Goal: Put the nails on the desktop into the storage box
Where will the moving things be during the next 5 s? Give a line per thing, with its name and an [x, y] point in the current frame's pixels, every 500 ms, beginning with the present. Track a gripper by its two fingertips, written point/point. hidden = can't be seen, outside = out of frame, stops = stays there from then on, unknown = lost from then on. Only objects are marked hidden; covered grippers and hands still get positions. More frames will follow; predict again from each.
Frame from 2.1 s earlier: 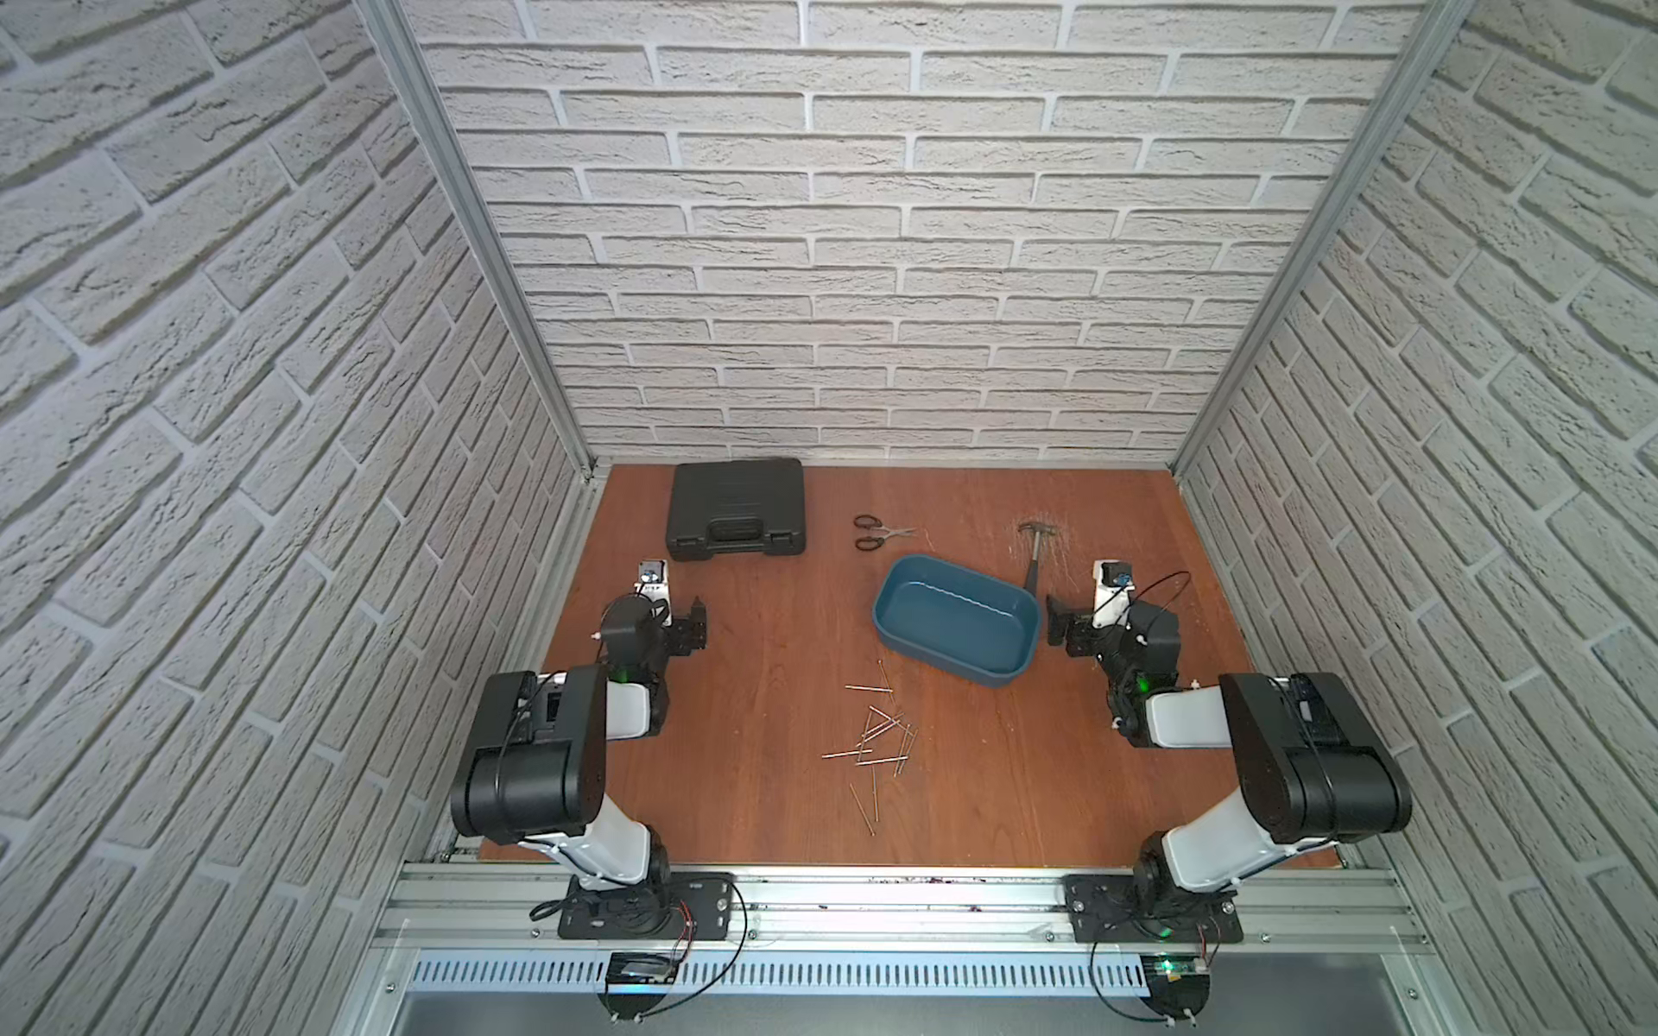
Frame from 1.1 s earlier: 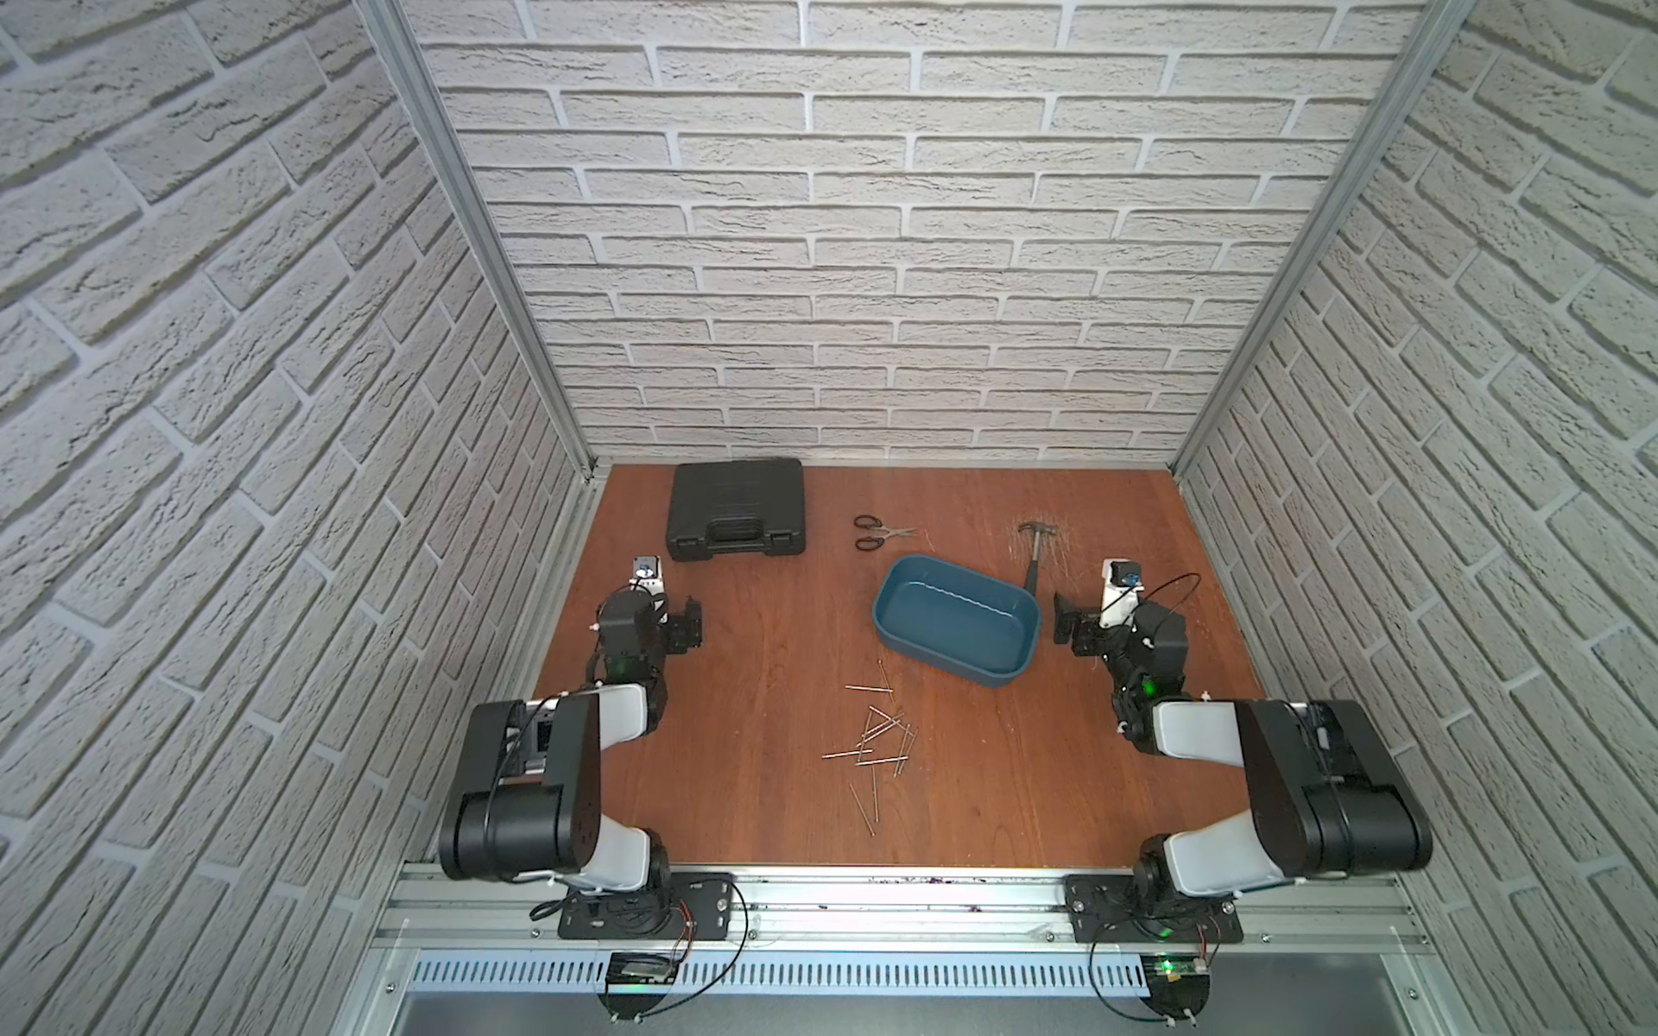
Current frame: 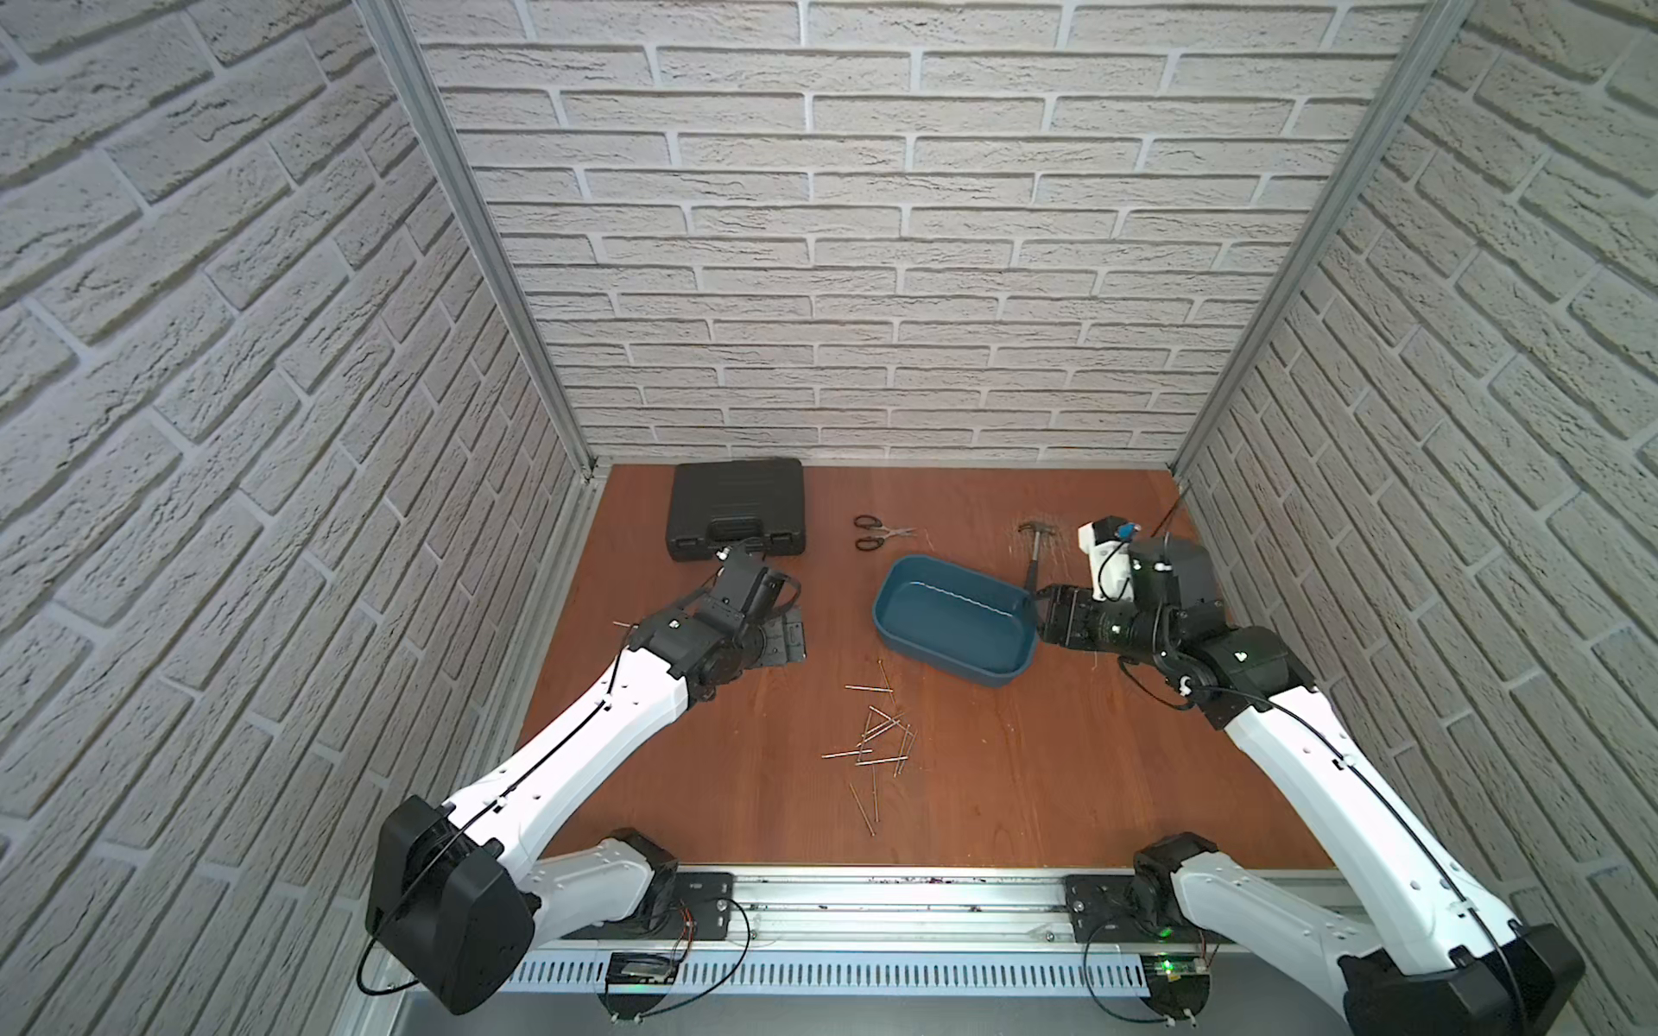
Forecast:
left gripper: [780, 624]/[803, 629] [775, 704]/[795, 710] [765, 717]/[786, 724] [756, 729]/[777, 737] [750, 736]/[771, 746] [788, 713]/[810, 719] [833, 702]/[856, 709] [850, 709]/[874, 717] [855, 715]/[878, 723] stops
right gripper: [1039, 619]/[1041, 598] [958, 723]/[951, 704] [924, 724]/[915, 706] [890, 724]/[879, 708] [864, 726]/[851, 711] [898, 731]/[885, 714] [949, 735]/[938, 715] [972, 739]/[962, 718] stops

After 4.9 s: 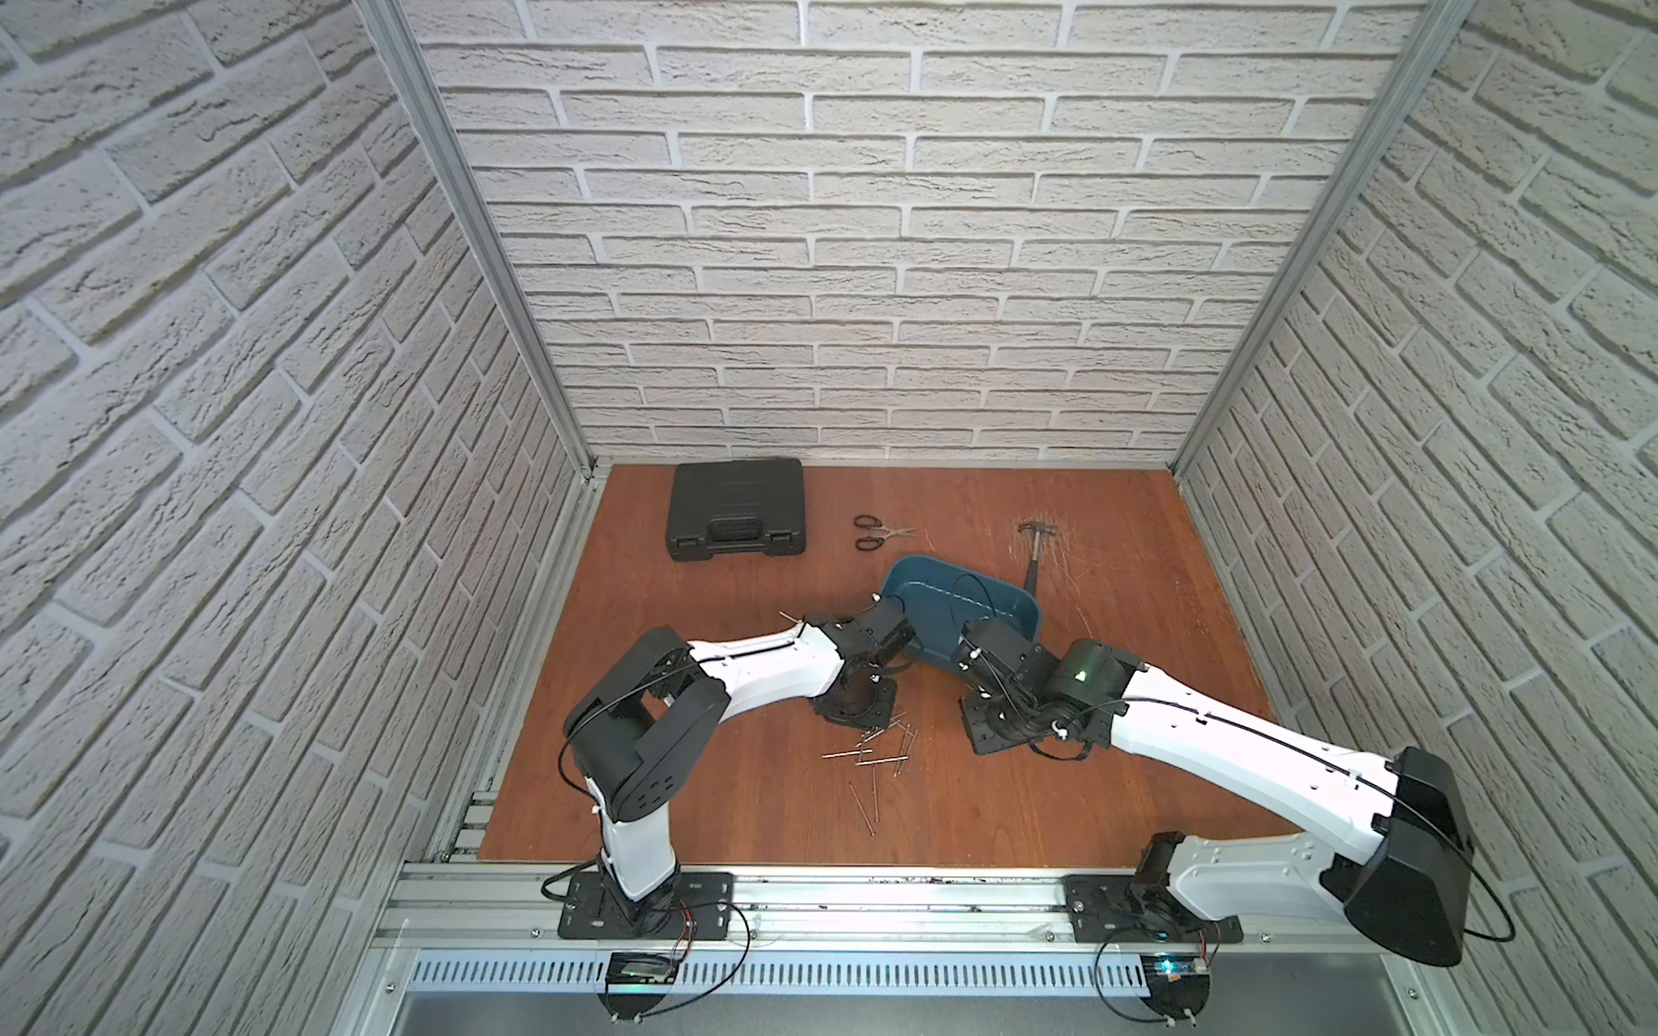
thin silver nail: [865, 728] [865, 728] [865, 728] [865, 706] [886, 616] [910, 614] stops
left gripper: [860, 720]/[876, 725] [865, 723]/[870, 725] [865, 723]/[870, 725] [865, 698]/[870, 701] [889, 601]/[894, 603] [912, 586]/[928, 591] [893, 593]/[911, 599] [861, 631]/[879, 636] [850, 673]/[869, 678] [850, 693]/[868, 698] [845, 721]/[863, 726]
right gripper: [977, 746]/[966, 725] [977, 746]/[966, 725] [977, 746]/[966, 725] [984, 731]/[974, 711] [1018, 686]/[1013, 666] [1042, 684]/[1039, 663] [1035, 690]/[1029, 669] [1015, 692]/[1009, 672] [1001, 694]/[993, 673] [998, 701]/[987, 681] [988, 709]/[977, 688]

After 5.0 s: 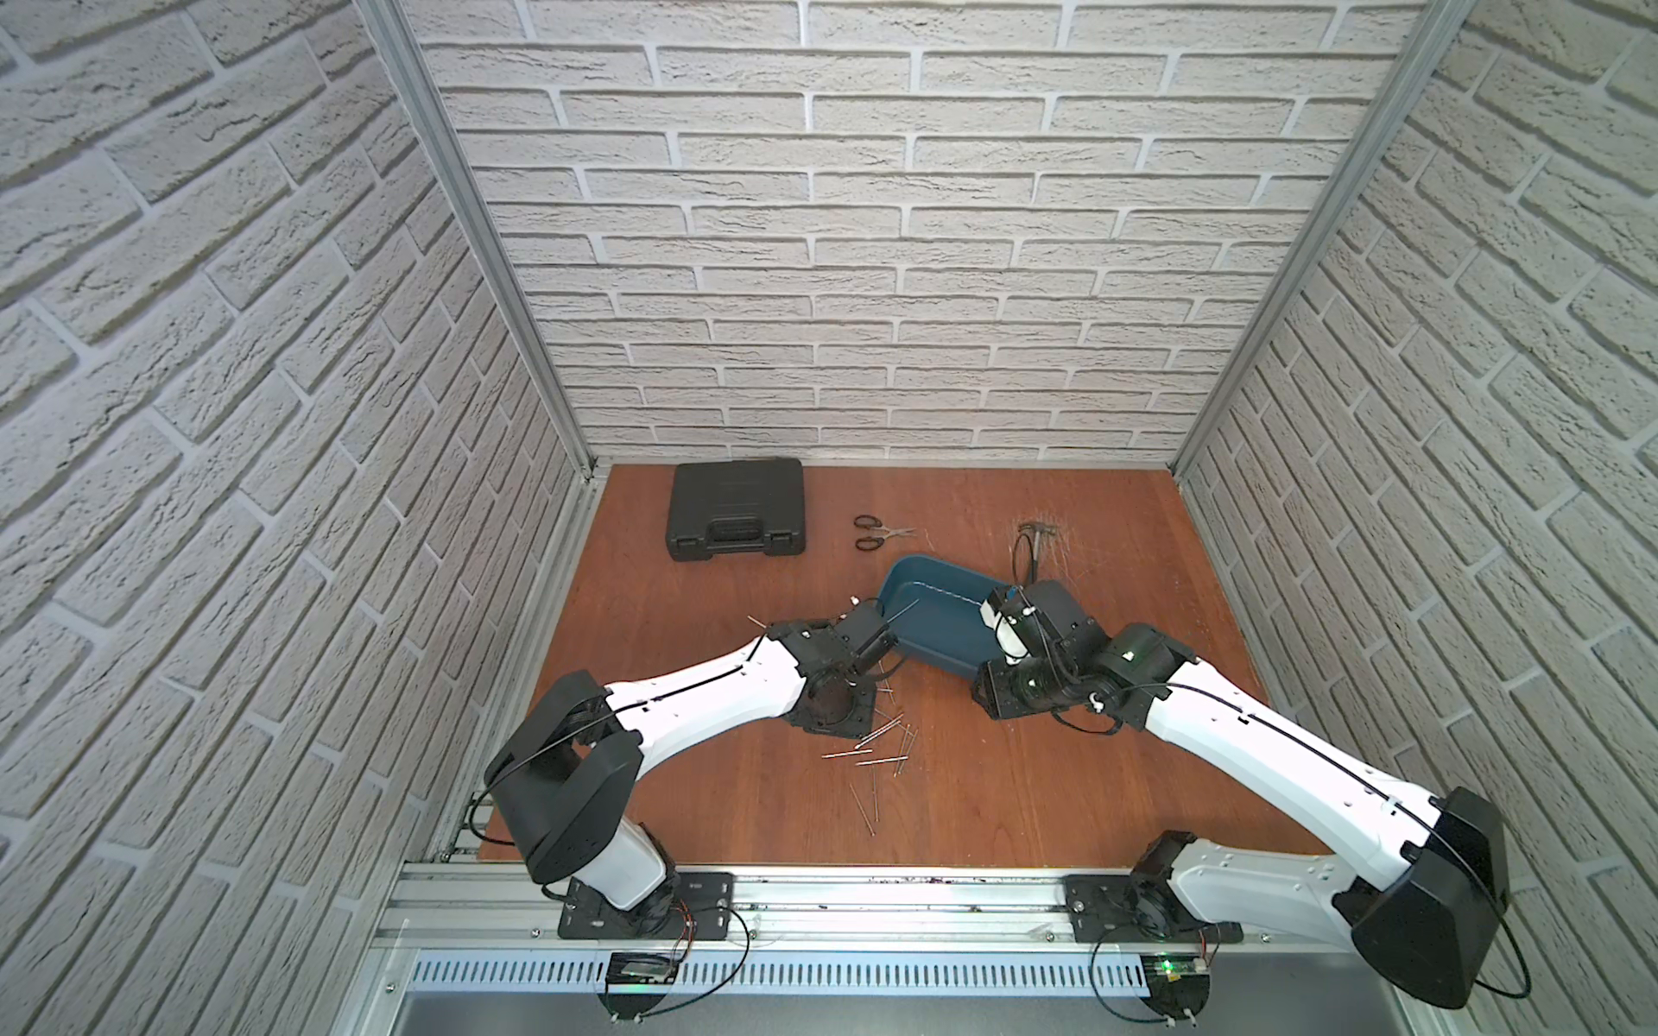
left gripper: [845, 723]/[863, 728] [832, 750]/[850, 756] [828, 762]/[846, 769] [833, 764]/[851, 769] [849, 771]/[867, 778] [847, 778]/[865, 782] [847, 788]/[866, 791] [852, 797]/[870, 800] [855, 798]/[863, 800] [849, 799]/[854, 802] [841, 773]/[846, 776]
right gripper: [987, 710]/[977, 689] [981, 732]/[970, 711] [976, 736]/[966, 715] [975, 738]/[964, 717] [974, 738]/[964, 717] [980, 744]/[969, 723] stops

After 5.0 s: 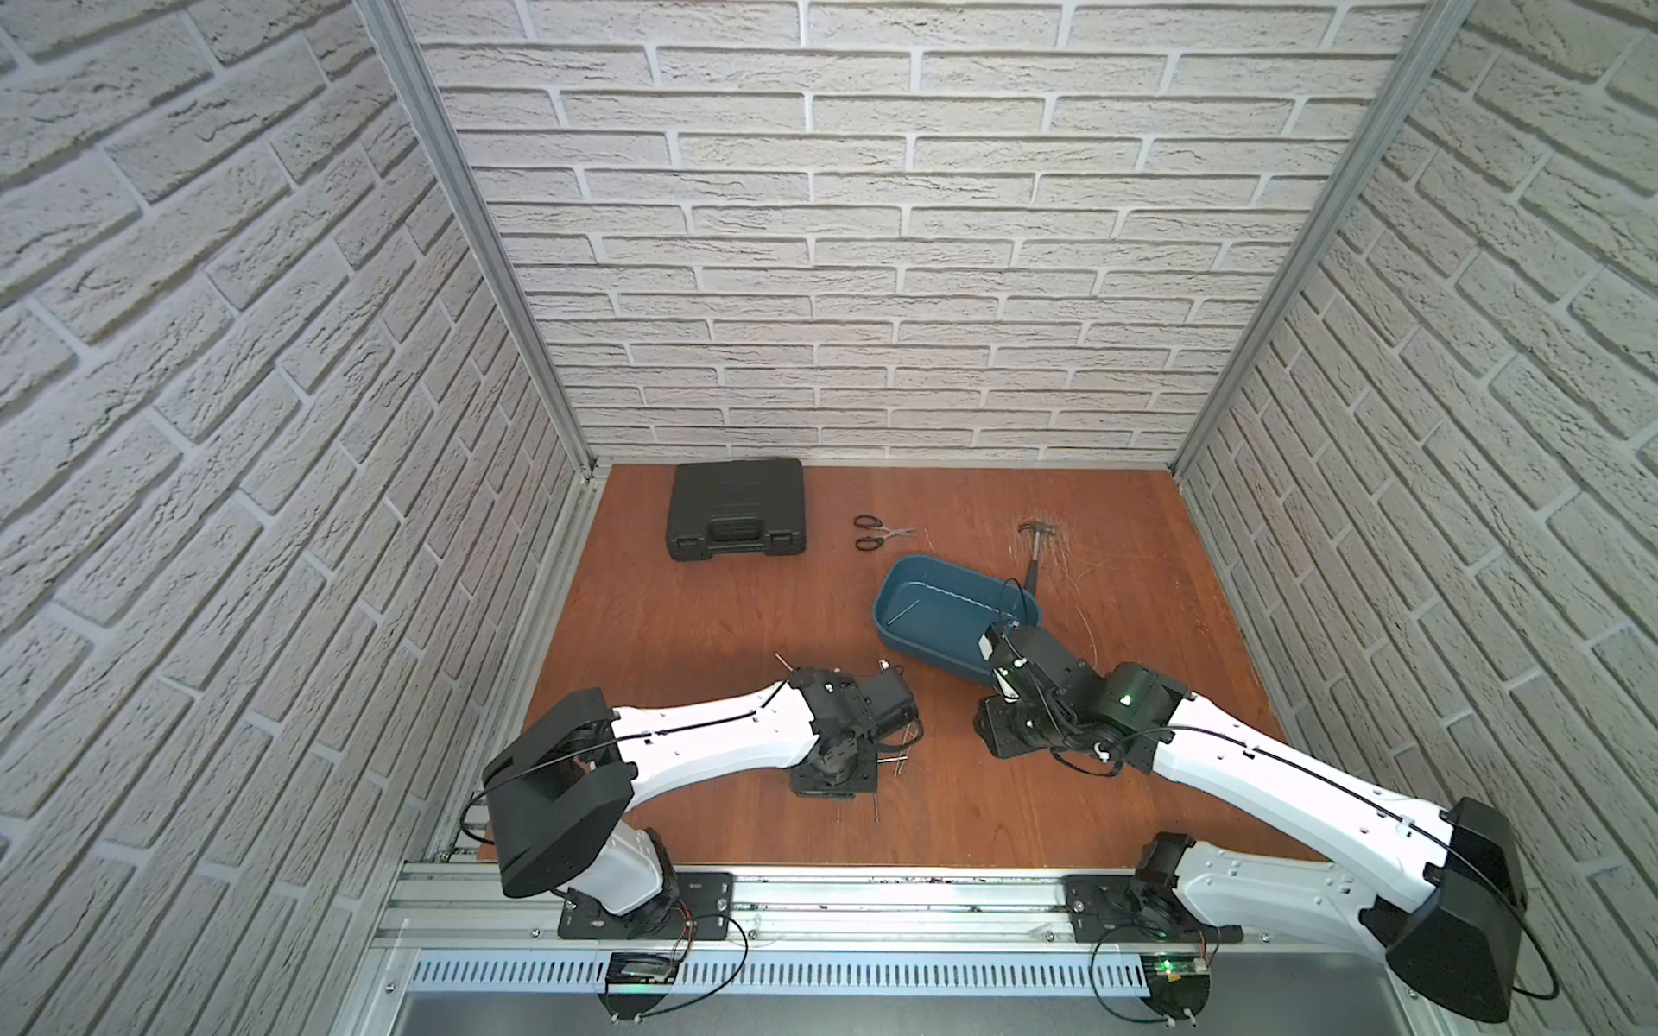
thin silver nail: [842, 790] [865, 663] [919, 589] [933, 616] [933, 616] hidden [933, 616] stops
left gripper: [839, 782]/[845, 785] [863, 650]/[868, 650] [912, 571]/[921, 571] [909, 578]/[927, 578] [829, 619]/[847, 619] [782, 689]/[803, 686] [766, 689]/[785, 683] stops
right gripper: [990, 749]/[979, 728] [1005, 723]/[995, 702] [1032, 714]/[1022, 693] [1023, 704]/[1015, 684] [964, 694]/[951, 676] [904, 723]/[891, 707] [878, 780]/[867, 765] [854, 800]/[845, 784] [856, 805]/[850, 789] [865, 812]/[861, 795] [868, 813]/[865, 798]

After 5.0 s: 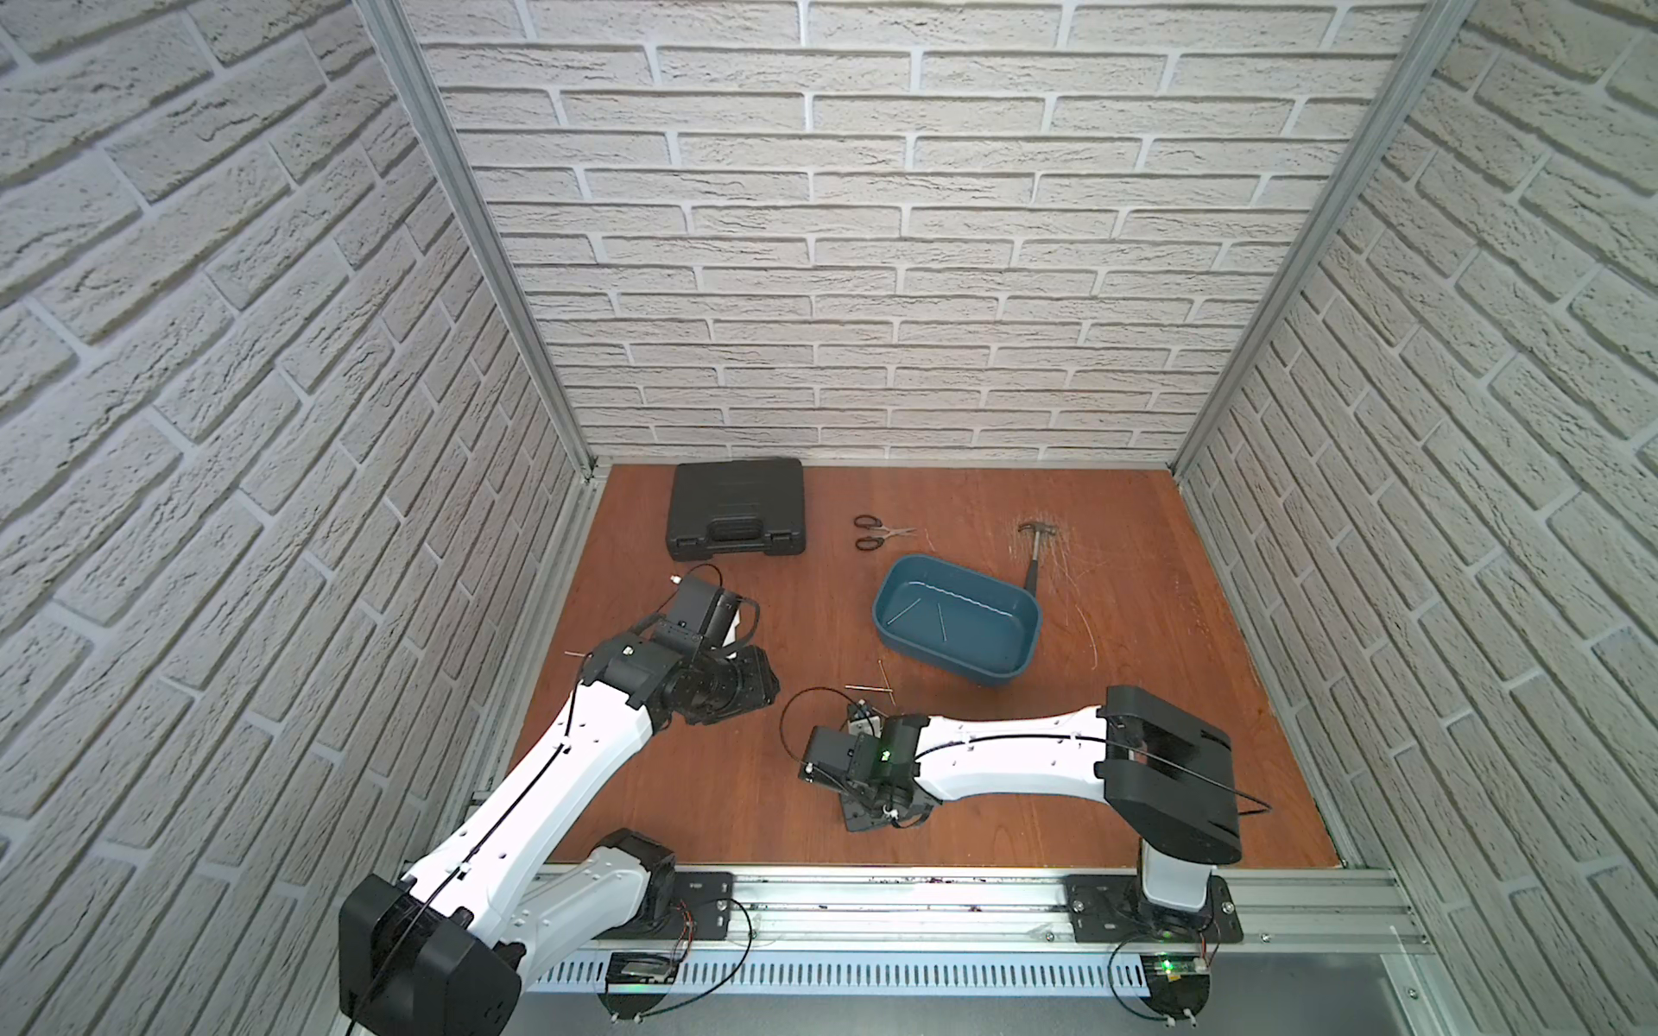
left gripper: [762, 692]/[777, 684] [760, 693]/[775, 686] [757, 694]/[773, 686] [781, 680]/[797, 672] [806, 669]/[822, 661] [808, 661]/[826, 654] [808, 656]/[826, 648] [812, 663]/[830, 655] [821, 666]/[839, 660] [793, 681]/[811, 673] [782, 692]/[800, 684]
right gripper: [868, 813]/[865, 798] [872, 811]/[869, 803] [878, 811]/[875, 805] [918, 708]/[916, 703] [945, 629]/[942, 624] [950, 625]/[941, 615] [955, 622]/[945, 609] [947, 655]/[934, 642] [938, 692]/[925, 679] [896, 702]/[883, 689] [870, 692]/[858, 679]

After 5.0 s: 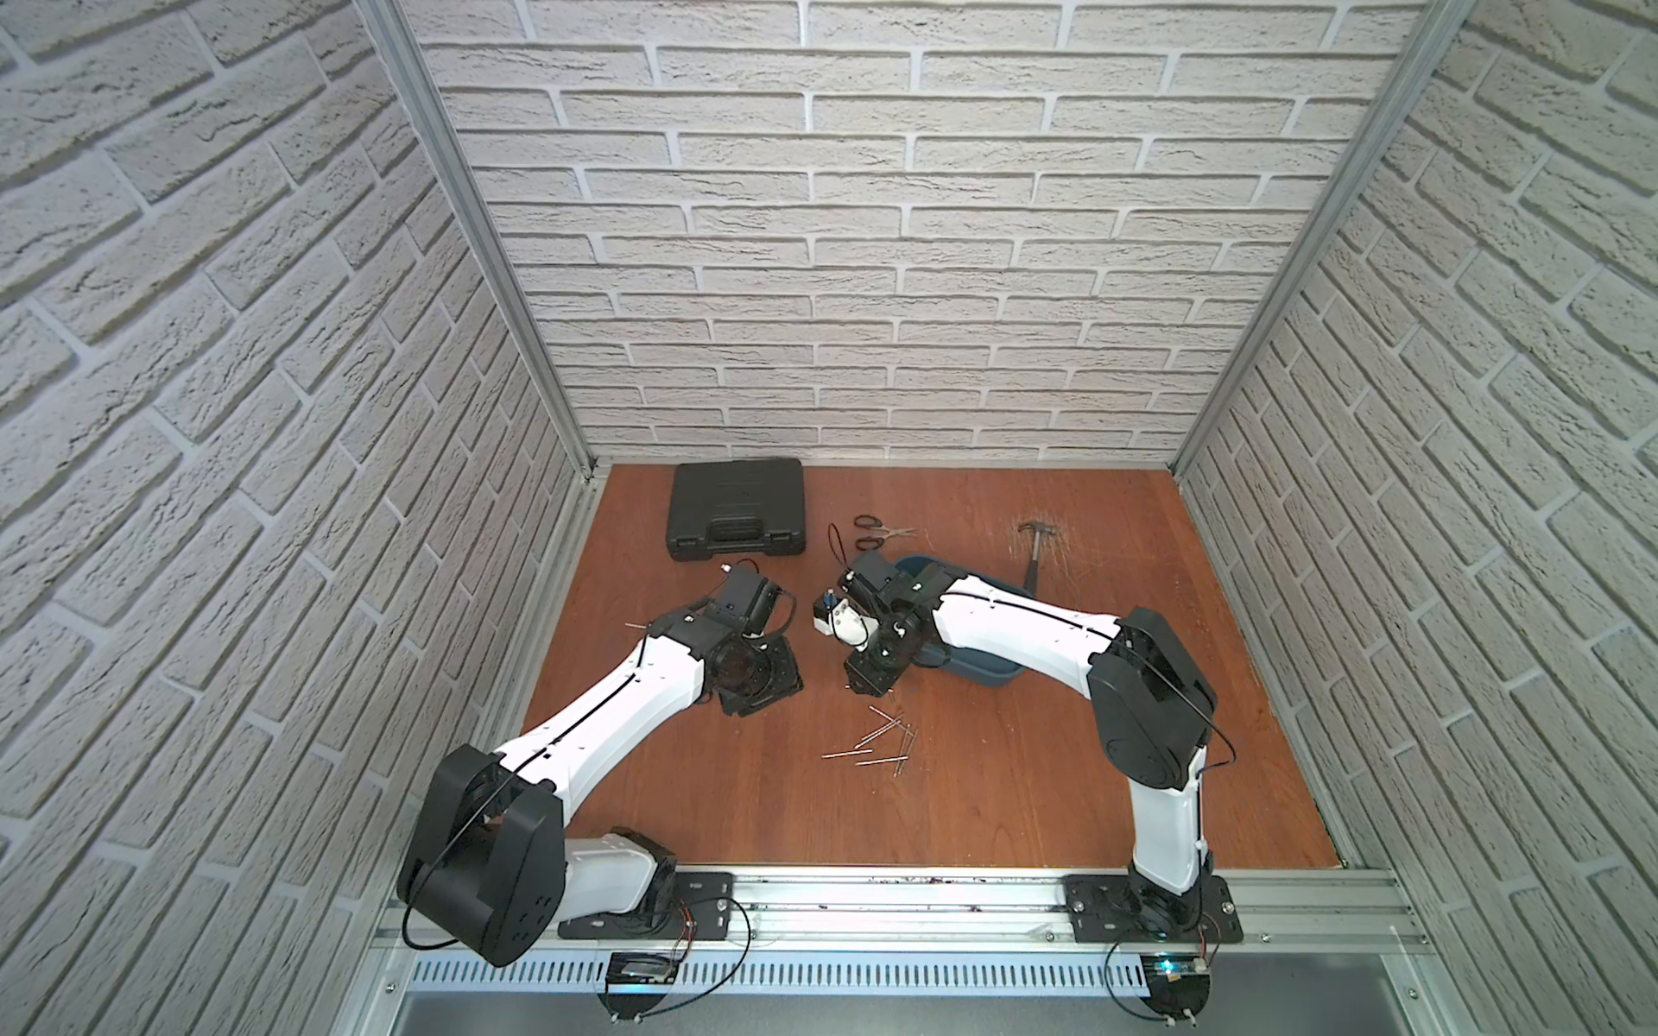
thin silver nail: [870, 689] [870, 689] [870, 689] [870, 689] hidden hidden hidden hidden hidden [933, 588] [933, 588]
right gripper: [870, 692]/[858, 679] [876, 697]/[863, 684] [873, 695]/[861, 682] [873, 697]/[864, 685] [872, 699]/[865, 689] [870, 703]/[865, 696] [868, 697]/[863, 692] [877, 668]/[872, 663] [937, 627]/[929, 620] [969, 621]/[956, 611] [977, 616]/[964, 606]

